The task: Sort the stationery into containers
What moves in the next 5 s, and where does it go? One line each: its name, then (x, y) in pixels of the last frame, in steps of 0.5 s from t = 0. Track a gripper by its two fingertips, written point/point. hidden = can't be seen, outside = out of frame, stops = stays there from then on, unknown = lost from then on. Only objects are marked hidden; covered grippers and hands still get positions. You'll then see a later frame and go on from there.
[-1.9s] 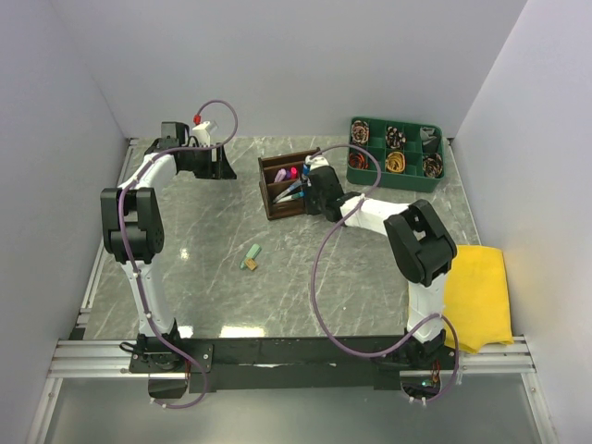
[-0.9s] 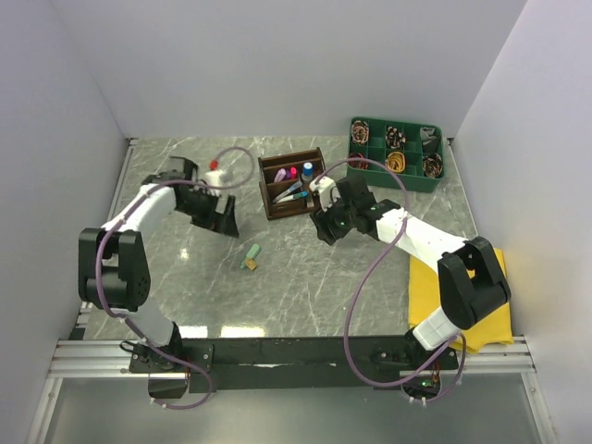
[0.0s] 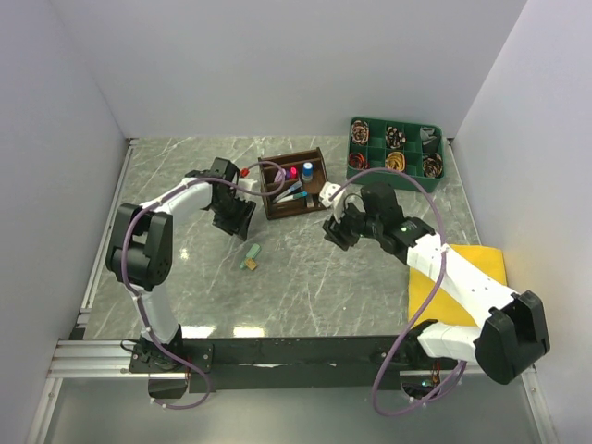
mint green highlighter: (251, 256) (254, 257) (260, 264) (267, 272) (267, 273) hidden (267, 273) hidden hidden hidden hidden
robot's left gripper: (234, 234)/(246, 239) (247, 253)/(249, 254) (277, 264)/(282, 269) (199, 194)/(227, 204) (172, 218)/(201, 219) (174, 219)/(203, 220) (175, 222)/(204, 223) (175, 223)/(204, 224) stops
robot's right gripper: (325, 237)/(332, 223) (331, 250)/(339, 236) (333, 268)/(340, 251) (286, 278)/(299, 257) (259, 271)/(274, 255) (269, 277)/(280, 263) (270, 279)/(277, 269) (267, 282)/(272, 275) (269, 290)/(275, 282) (266, 288)/(273, 280) (264, 285)/(270, 279)

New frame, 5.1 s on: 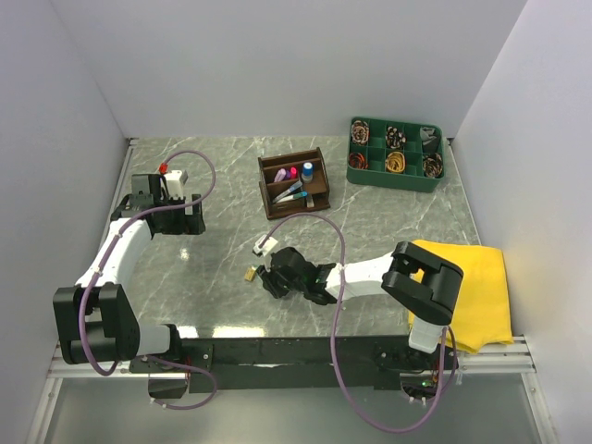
mint green highlighter: hidden (304, 238) hidden hidden hidden hidden hidden (312, 202) stops
robot's left gripper: (175, 227)/(204, 228) (176, 226)/(205, 227) (176, 224)/(205, 223) (178, 226)/(206, 224) (179, 225)/(207, 223) (180, 226)/(207, 224) (179, 225)/(207, 223) (171, 223)/(201, 223) (160, 229)/(191, 229) stops
robot's right gripper: (264, 285)/(270, 279) (293, 258)/(300, 254) (314, 233)/(321, 231) (313, 215)/(321, 213) (309, 205)/(316, 203) (307, 204)/(315, 202) (309, 204)/(322, 200) (281, 282)/(282, 261) (264, 280)/(254, 262) (258, 281)/(248, 266) (259, 279)/(251, 266)

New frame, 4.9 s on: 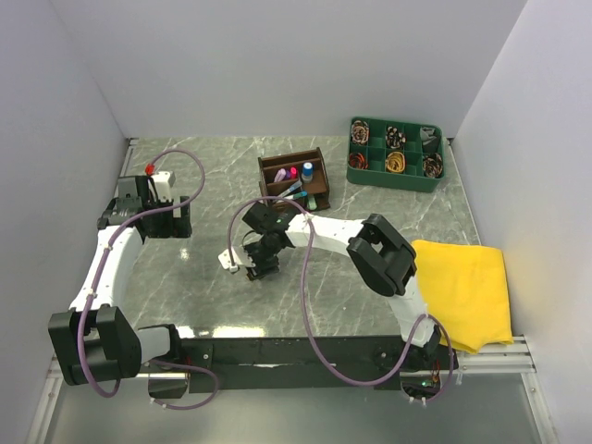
small tan eraser: (253, 275) hidden hidden (268, 281) (318, 214) (319, 212) hidden hidden hidden (319, 203) (318, 203)
robot's left gripper: (159, 230)/(191, 230) (159, 231)/(191, 231) (160, 231)/(191, 232) (163, 226)/(194, 226) (166, 209)/(196, 207) (156, 204)/(183, 196) (159, 206)/(186, 197) (159, 207)/(186, 198) (161, 208)/(187, 199) (163, 211)/(188, 202) (163, 214)/(189, 205)
robot's right gripper: (259, 279)/(251, 266) (258, 278)/(252, 269) (257, 277)/(253, 272) (274, 282)/(273, 276) (322, 218)/(326, 214) (322, 217)/(327, 214) (320, 205)/(325, 204) (320, 202)/(325, 201) (316, 202)/(326, 202) (325, 209)/(325, 209) (322, 211)/(322, 211)

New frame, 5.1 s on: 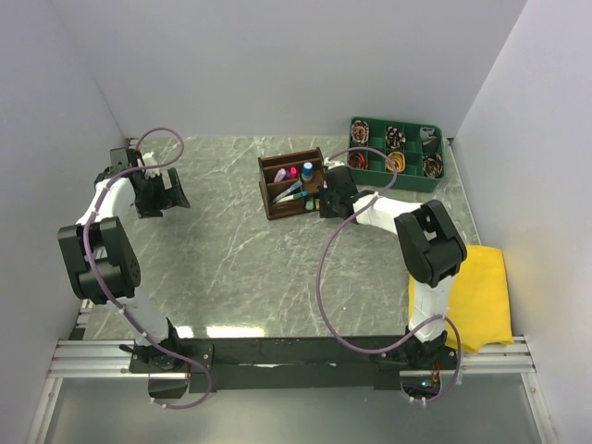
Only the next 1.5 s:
robot's left gripper: (163, 214)/(189, 205) (163, 214)/(189, 205) (168, 213)/(193, 204) (186, 208)/(212, 203)
robot's right gripper: (322, 211)/(322, 211) (320, 203)/(320, 203) (321, 219)/(347, 215) (359, 205)/(390, 202)

